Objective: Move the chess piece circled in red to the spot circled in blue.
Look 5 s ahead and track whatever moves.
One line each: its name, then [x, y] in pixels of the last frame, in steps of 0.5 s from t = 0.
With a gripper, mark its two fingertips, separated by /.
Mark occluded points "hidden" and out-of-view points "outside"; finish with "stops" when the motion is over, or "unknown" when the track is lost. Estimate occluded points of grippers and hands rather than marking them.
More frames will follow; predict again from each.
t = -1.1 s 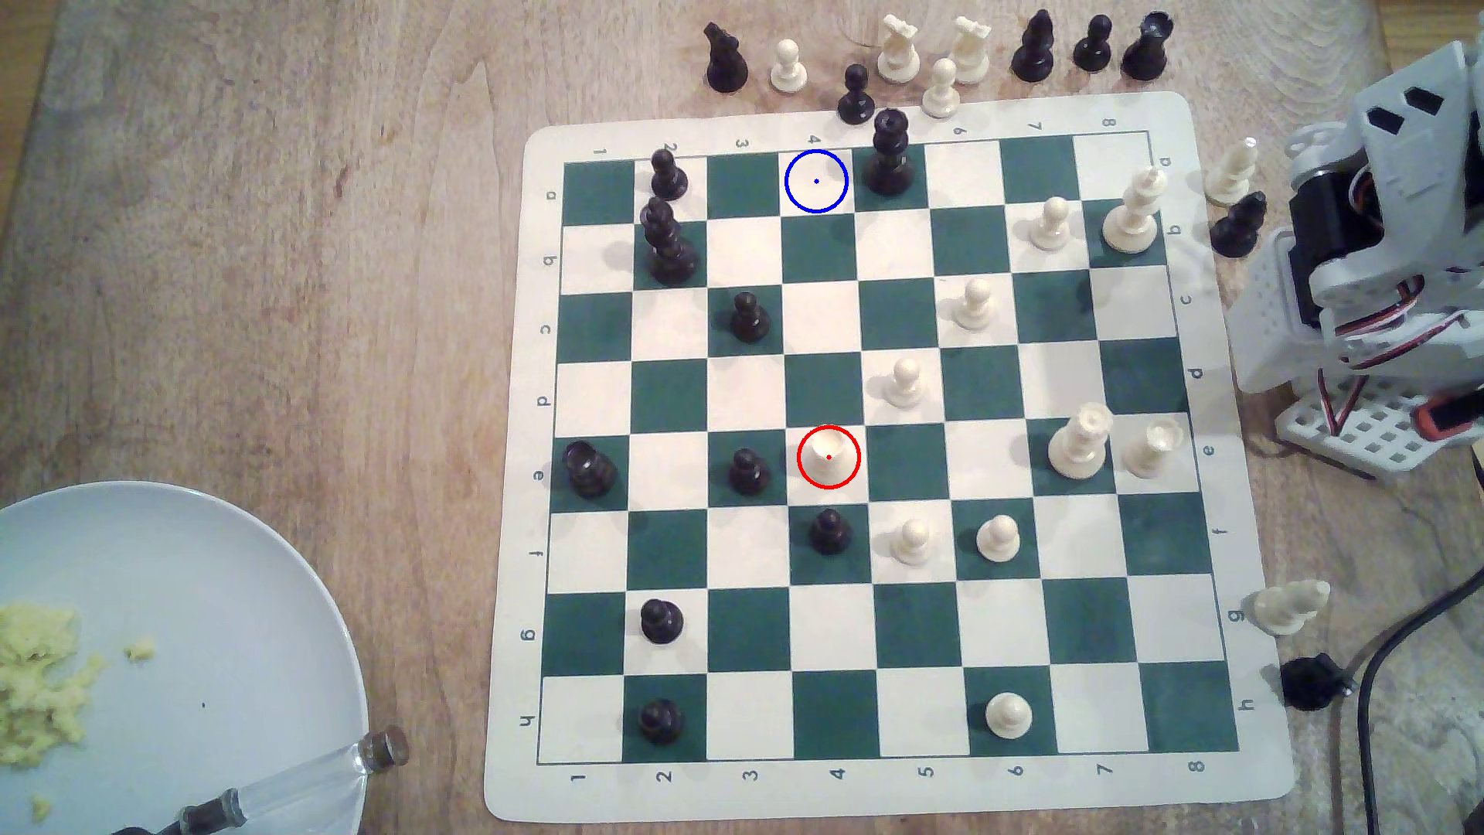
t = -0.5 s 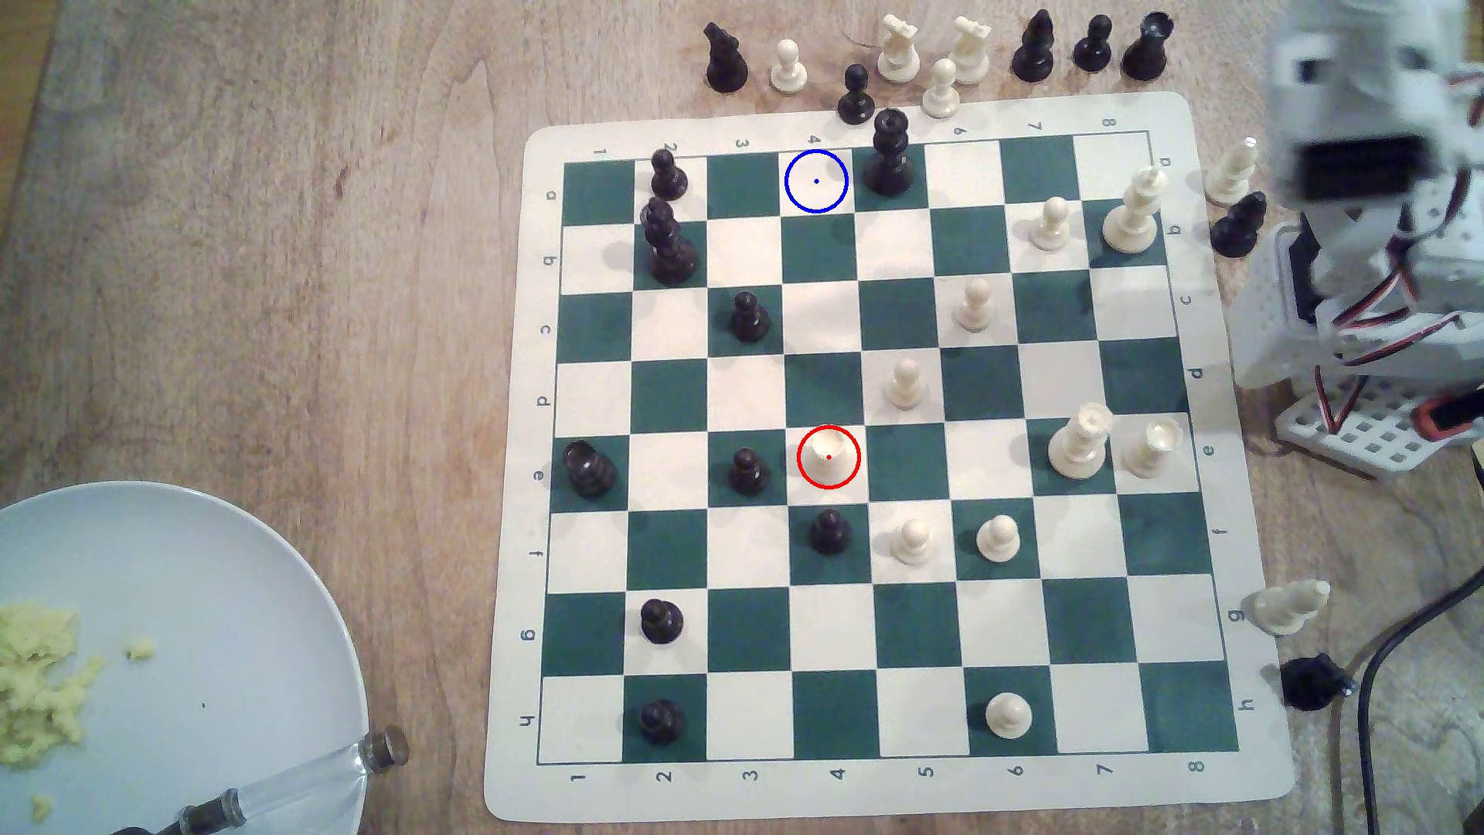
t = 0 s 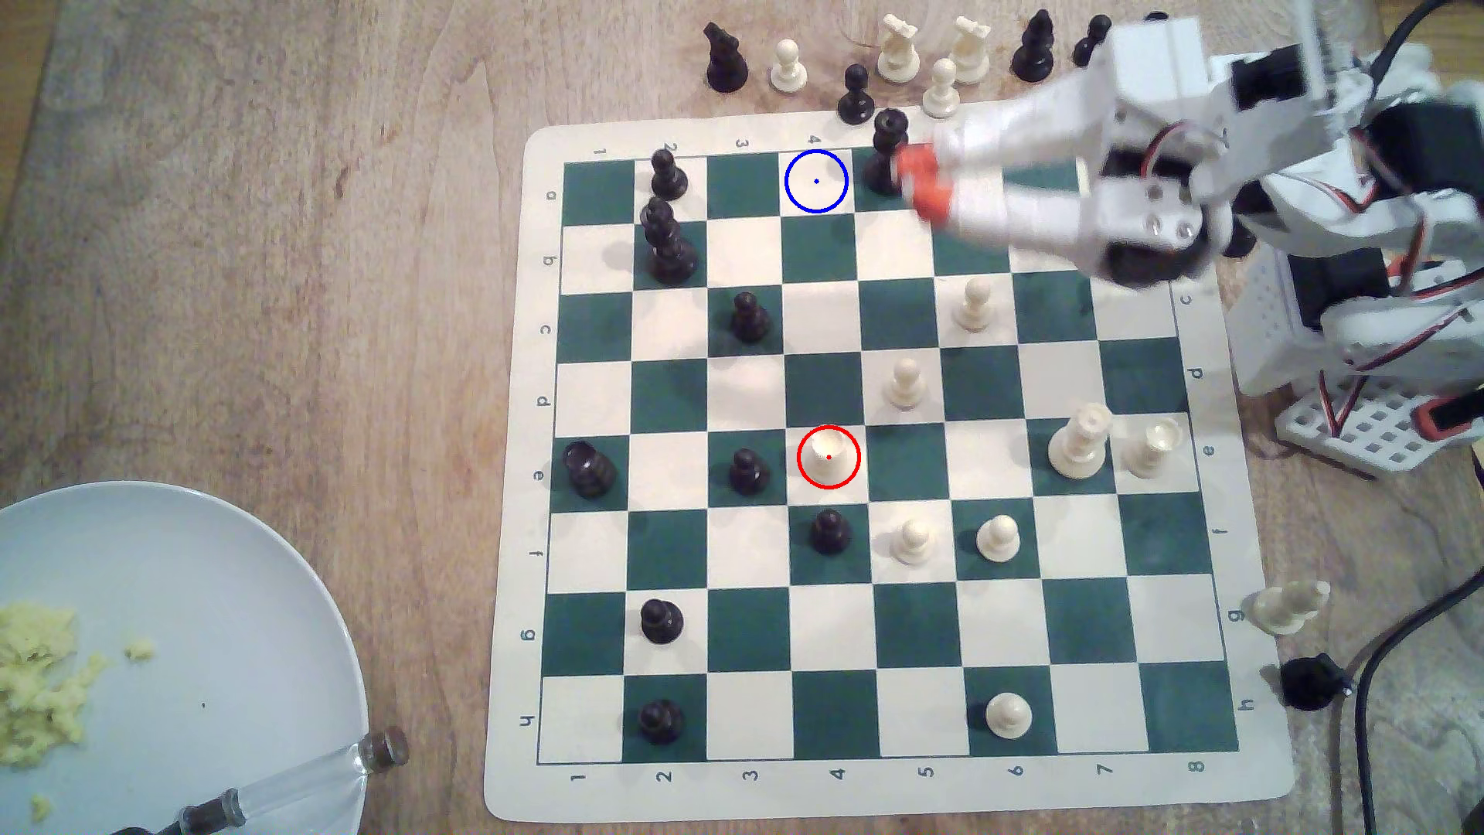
white chess pawn: [828, 455] [828, 455] [828, 455] [828, 455] [828, 455] [828, 455] [828, 455] [828, 455] [819, 445] [805, 429] hidden
gripper: [899, 230]/[899, 229] [920, 389]/[912, 369] [884, 470]/[873, 428] [841, 466]/[833, 417] [837, 455]/[831, 407] [833, 465]/[827, 419] [832, 468]/[827, 428] [830, 470]/[825, 435] [830, 469]/[828, 456] [803, 448]/[801, 433] [812, 247]/[814, 233]

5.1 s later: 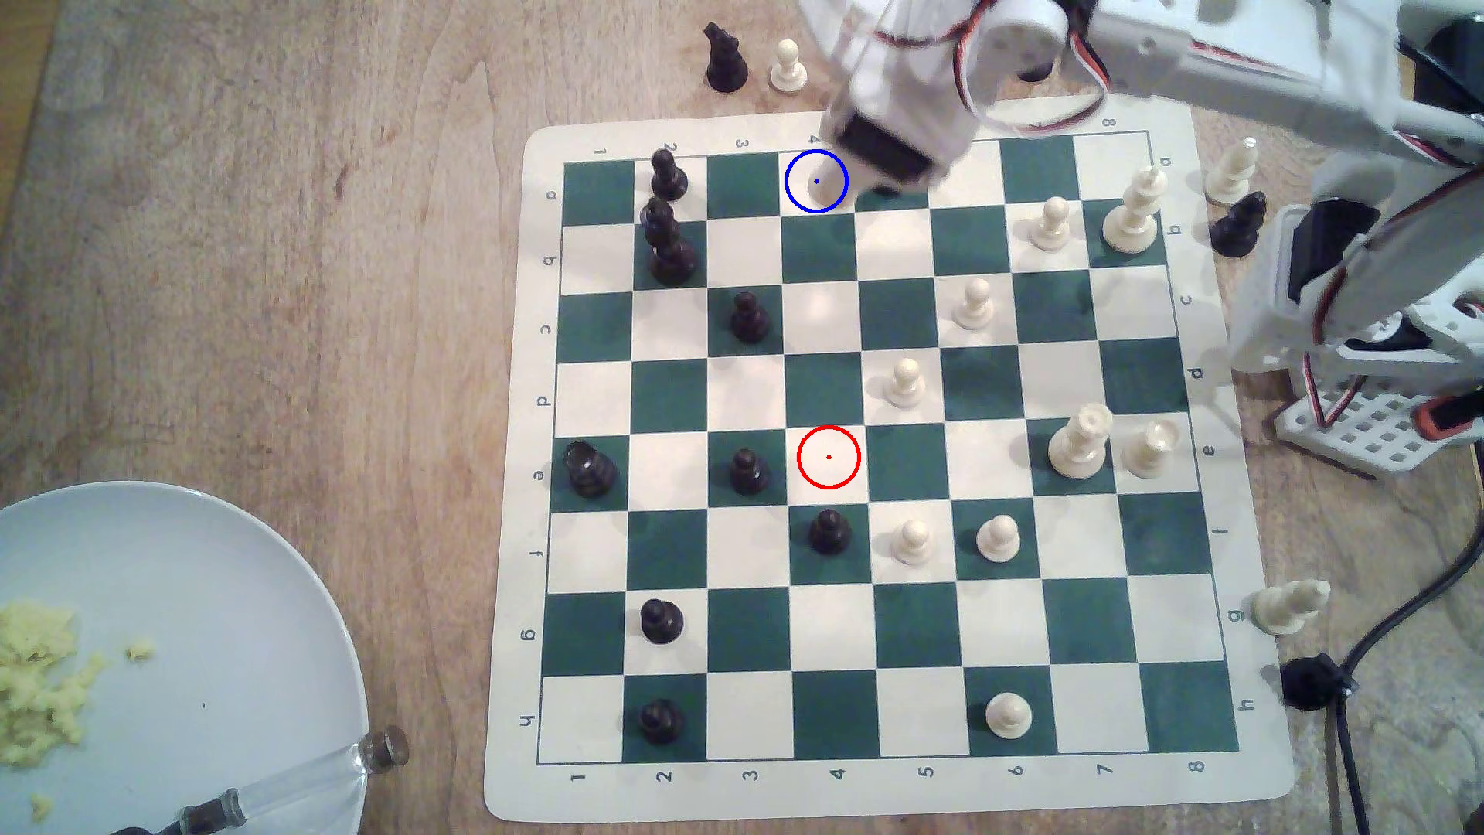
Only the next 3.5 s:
gripper: [829, 204]/[833, 191] [804, 143]/[809, 131] [797, 182]/[802, 171] [796, 188]/[801, 177] [801, 186]/[805, 175] [799, 189]/[804, 178] [797, 197]/[809, 169] [816, 184]/[835, 145]

